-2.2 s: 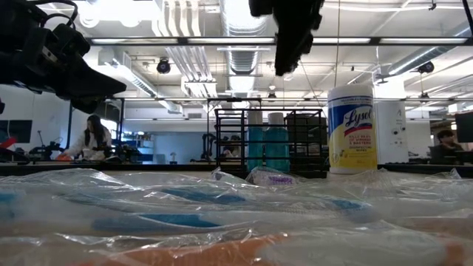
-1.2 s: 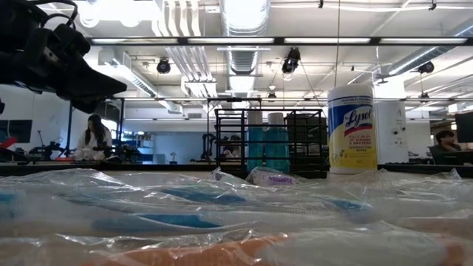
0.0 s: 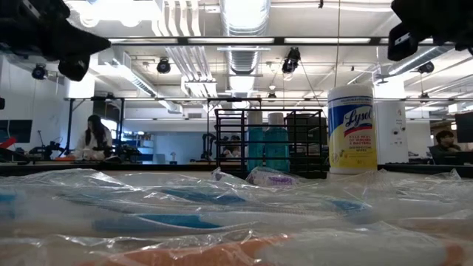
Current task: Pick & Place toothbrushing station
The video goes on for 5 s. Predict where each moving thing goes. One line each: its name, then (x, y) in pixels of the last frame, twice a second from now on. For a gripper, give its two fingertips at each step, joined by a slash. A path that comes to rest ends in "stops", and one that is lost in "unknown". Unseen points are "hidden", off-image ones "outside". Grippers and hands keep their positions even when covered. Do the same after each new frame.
robot's left gripper: (107, 48)/(107, 48) (111, 77)/(111, 76) (109, 76)/(109, 76) (109, 78)/(109, 77) (109, 80)/(109, 79) (105, 80)/(104, 79) stops
robot's right gripper: (393, 4)/(393, 4) (399, 12)/(399, 12) (393, 23)/(393, 23) (389, 27)/(389, 27) (367, 60)/(366, 60) (362, 86)/(362, 86) (352, 54)/(352, 55) (355, 56)/(355, 57) (404, 92)/(404, 92) (399, 134)/(388, 137) (417, 194)/(400, 185)

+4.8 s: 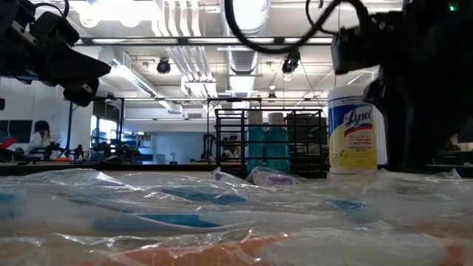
wrapped toothbrush with pinkish-purple handle: (331, 180) (331, 180) (334, 179) (332, 120) (328, 74) (325, 34) (314, 4) (280, 9) stops
robot's left gripper: (106, 77)/(105, 76) (106, 76)/(105, 75) (107, 76)/(105, 74) (107, 73)/(106, 71) (108, 68)/(107, 67) (109, 47)/(108, 45) (111, 18)/(98, 4) (134, 43)/(125, 25) (143, 47)/(134, 30) (151, 33)/(142, 16) (190, 3)/outside
robot's right gripper: (411, 174)/(395, 169) (419, 203)/(406, 195) (415, 199)/(413, 198) (398, 144)/(397, 144) (366, 21)/(365, 23) outside (303, 3)/(302, 4) (284, 28)/(283, 29) (281, 11)/(280, 12) stops

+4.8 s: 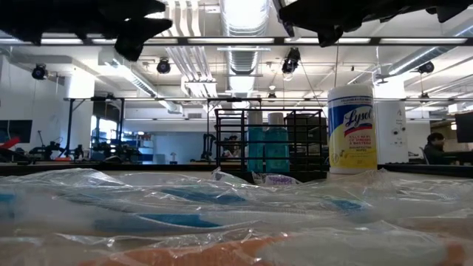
wrapped toothbrush with pinkish-purple handle: (281, 9) (282, 9) (278, 9) (275, 10) (266, 6) (200, 7) (149, 18) (144, 16) (159, 11) (182, 11) (202, 25)
robot's left gripper: (170, 16)/(163, 2) outside outside outside outside outside outside (141, 7)/(140, 5) outside outside (204, 18)/(204, 16)
robot's right gripper: (279, 15)/(278, 16) (281, 25)/(281, 26) (278, 34)/(278, 34) (276, 34)/(276, 35) (279, 24)/(279, 28) outside/(298, 3) outside outside (379, 7)/(379, 7) stops

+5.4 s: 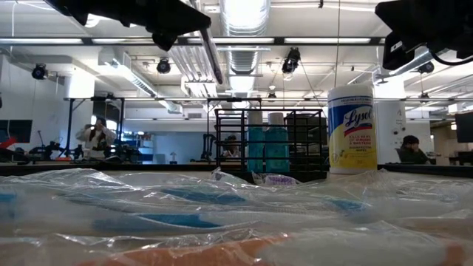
wrapped toothbrush with pinkish-purple handle: (203, 28) (211, 52) (224, 65) (227, 113) (232, 111) (238, 109) stops
robot's left gripper: (204, 18)/(204, 17) (212, 36)/(212, 35) (226, 51)/(226, 50) (233, 96)/(233, 95) (235, 102)/(236, 101) (233, 90)/(233, 85) (181, 25)/(167, 8) (127, 46)/(126, 45) (108, 55)/(108, 55) (113, 31)/(113, 31) (114, 69)/(113, 68)
robot's right gripper: (376, 9)/(376, 9) (376, 9)/(375, 9) (375, 9)/(375, 10) (375, 9)/(375, 10) (375, 10)/(375, 10) (375, 10)/(375, 10) (375, 12)/(375, 12) (368, 23)/(368, 24) (365, 34)/(364, 34) (360, 18)/(360, 18) (344, 11)/(344, 11)

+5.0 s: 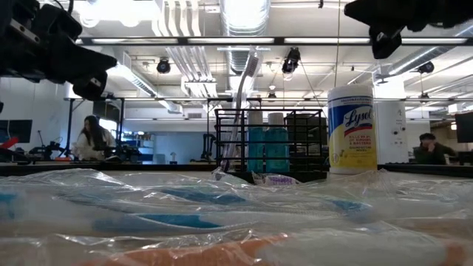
wrapped toothbrush with purple bristles: (362, 183) (362, 183) (362, 183) (362, 183) (362, 183) (362, 183) (375, 186) (368, 95) hidden hidden hidden
robot's left gripper: (114, 69)/(113, 68) (113, 75)/(112, 75) (113, 77)/(112, 76) (112, 80)/(111, 79) (112, 81)/(111, 80) (110, 90)/(109, 89) (112, 88)/(111, 87) (110, 88)/(109, 87) (109, 97)/(109, 97) (118, 91)/(118, 90) (110, 85)/(110, 85)
robot's right gripper: (344, 11)/(344, 11) (385, 18)/(385, 18) (386, 22)/(386, 23) (420, 66)/(414, 72) (467, 109)/(438, 115) (463, 193)/(438, 183) outside (468, 127)/(465, 127) outside outside outside

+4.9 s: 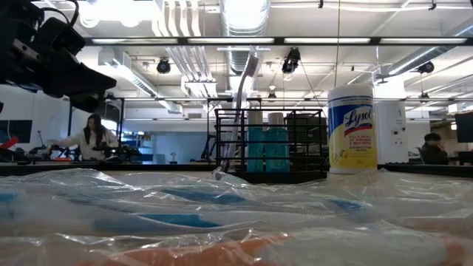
wrapped toothbrush with purple bristles: hidden hidden (325, 3) (317, 4) (303, 7) (289, 9) (272, 10) (255, 11) (238, 12) (181, 28) (146, 38)
robot's left gripper: (112, 91)/(111, 90) (120, 66)/(120, 66) (124, 26)/(124, 26) (168, 7)/(167, 4) outside outside outside outside outside (152, 6)/(151, 5) (142, 25)/(141, 24)
robot's right gripper: outside outside outside outside (286, 16)/(286, 17) (285, 16)/(285, 17) (286, 16)/(285, 17) (287, 13)/(285, 20) outside/(299, 6) outside (358, 2)/(358, 2)

